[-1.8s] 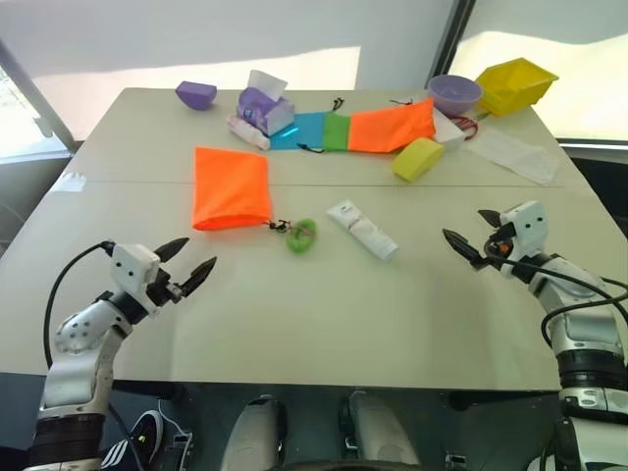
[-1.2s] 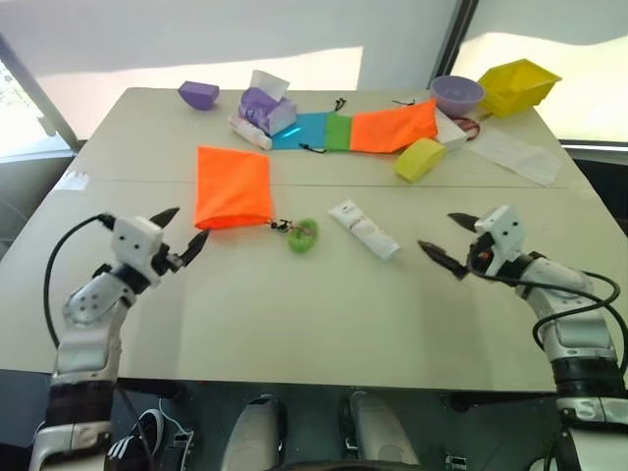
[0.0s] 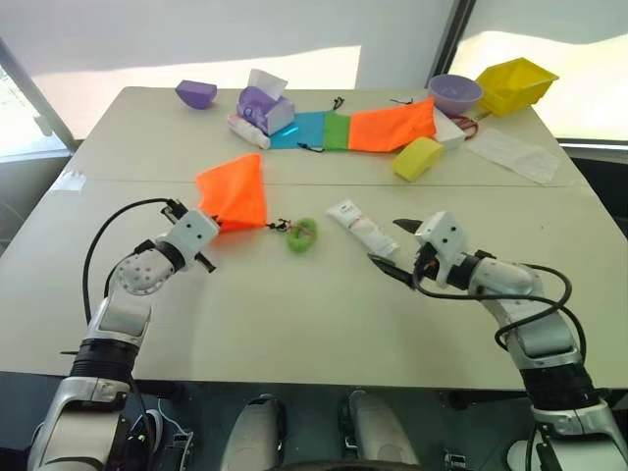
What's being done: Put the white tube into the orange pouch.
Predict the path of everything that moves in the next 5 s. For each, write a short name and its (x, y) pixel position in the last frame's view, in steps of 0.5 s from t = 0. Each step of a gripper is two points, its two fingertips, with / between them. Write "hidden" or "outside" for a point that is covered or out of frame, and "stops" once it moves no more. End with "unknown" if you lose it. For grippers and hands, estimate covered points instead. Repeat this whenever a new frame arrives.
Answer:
white tube: (364, 230) (364, 230) (362, 230) (296, 261) (250, 251) (247, 237) (246, 230) (282, 227) (337, 237) (358, 243) (356, 243)
orange drawstring pouch: (232, 195) (232, 195) (232, 195) (232, 195) (231, 195) (231, 196) (231, 195) (230, 197) (227, 200) (225, 201) (220, 201)
right gripper: (392, 221)/(367, 254) (397, 226)/(371, 250) (390, 237)/(371, 254) (337, 265)/(320, 288) (286, 259)/(270, 277) (281, 245)/(265, 264) (274, 237)/(262, 253) (315, 234)/(302, 253) (363, 236)/(345, 264) (311, 227)/(292, 254) (243, 221)/(230, 237)

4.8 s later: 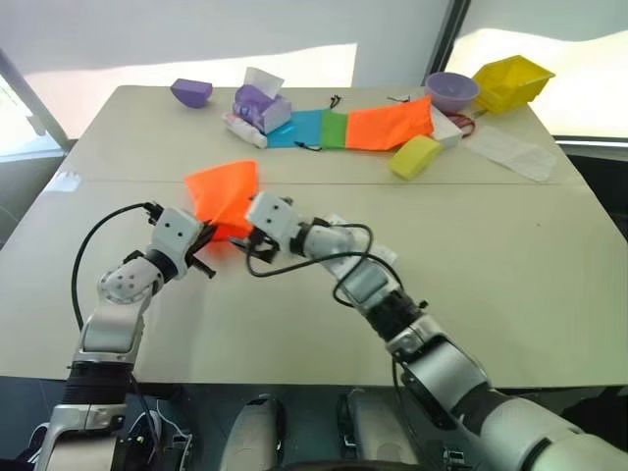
white tube: (358, 242) (353, 243) (353, 243) (353, 243) (353, 243) (356, 242) (358, 243) (359, 244) (359, 243) (357, 249) (348, 270)
orange drawstring pouch: (223, 201) (217, 201) (218, 201) (235, 218) (254, 235) (259, 236) (254, 238) (254, 238) (254, 238) (255, 237) (257, 234)
green ring: hidden hidden (293, 231) hidden (302, 248) (308, 250) stops
left gripper: (212, 221)/(218, 227) (216, 219)/(222, 225) (216, 224)/(223, 229) (235, 243)/(244, 247) (241, 257)/(247, 263) (237, 255)/(243, 262) (226, 244)/(229, 253) (227, 255)/(229, 262) (231, 258)/(233, 266) (233, 256)/(235, 264) (235, 251)/(238, 259)
right gripper: (245, 218)/(229, 238) (238, 225)/(232, 235) (237, 228)/(233, 234) (273, 235)/(270, 241) (284, 262)/(280, 267) (303, 246)/(297, 284) (408, 227)/(387, 253) (402, 246)/(381, 270) (397, 253)/(378, 275) (397, 257)/(379, 277) (392, 274)/(376, 298)

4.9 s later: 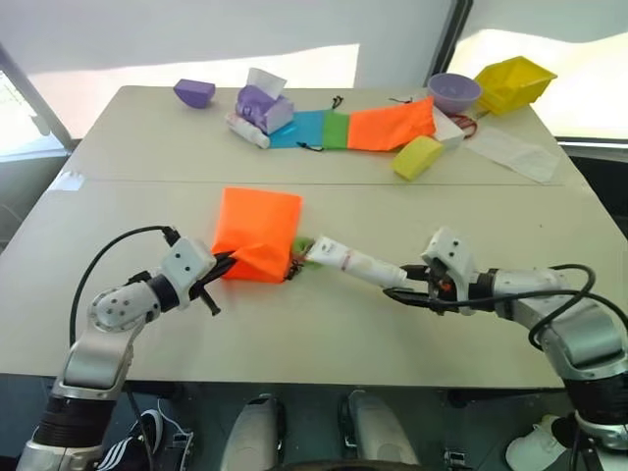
white tube: (355, 263) (319, 300) (291, 307) (279, 269) (271, 258) (264, 250) (270, 253) (263, 248) (257, 241) (248, 237) (248, 238)
left gripper: (234, 251)/(237, 260) (237, 248)/(239, 257) (239, 246)/(242, 255) (242, 242)/(247, 251) (250, 243)/(257, 251) (251, 240)/(259, 247) (253, 238)/(260, 245) (258, 241)/(265, 248) (260, 243)/(270, 248) (267, 240)/(277, 245) (265, 237)/(274, 243)
right gripper: (399, 268)/(383, 290) (364, 299)/(350, 327) (334, 306)/(320, 333) (319, 280)/(298, 297) (305, 266)/(285, 284) (291, 256)/(274, 275) (300, 258)/(281, 278) (291, 250)/(270, 276) (291, 245)/(273, 262) (275, 243)/(262, 259) (269, 234)/(245, 267)

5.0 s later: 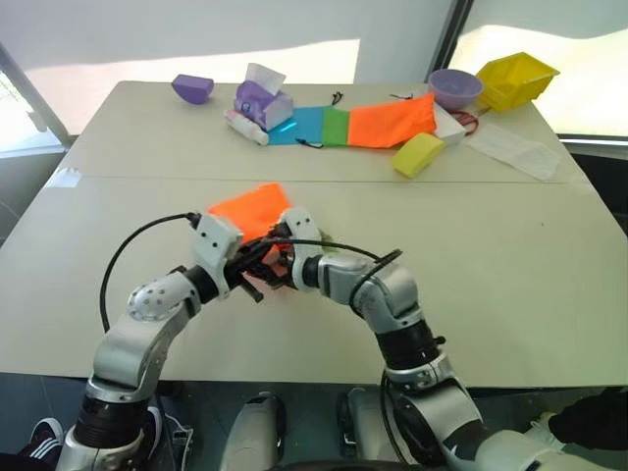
orange drawstring pouch: (253, 227) (254, 229) (254, 230) (254, 230) (258, 232) (263, 234) stops
green ring: (315, 244) (316, 243) (317, 243) (316, 241) (329, 245) (346, 251) (355, 255) (352, 254) stops
left gripper: (265, 237)/(274, 243) (254, 256)/(264, 261) (252, 260)/(262, 264) (250, 265)/(259, 269) (257, 257)/(268, 269) (266, 247)/(278, 268) (280, 239)/(292, 263) (304, 249)/(312, 271) (329, 260)/(332, 278) (331, 263)/(332, 268) (333, 262)/(334, 266)
right gripper: (269, 234)/(245, 267) (308, 265)/(285, 294) (330, 221)/(312, 252) (316, 235)/(299, 251) (328, 246)/(323, 254) (346, 252)/(342, 260) (356, 257)/(351, 263) (354, 257)/(349, 262) stops

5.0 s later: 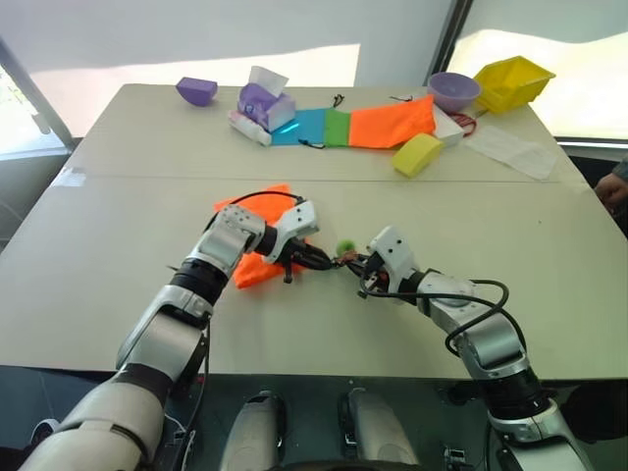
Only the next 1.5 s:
green ring: (347, 252) (351, 250) (392, 225) (409, 216)
left gripper: (333, 262)/(334, 266) (325, 268)/(325, 273) (307, 262)/(306, 268) (301, 259)/(300, 265)
right gripper: (350, 256)/(346, 262) (353, 254)/(349, 260) (393, 229)/(389, 234) (410, 220)/(406, 225)

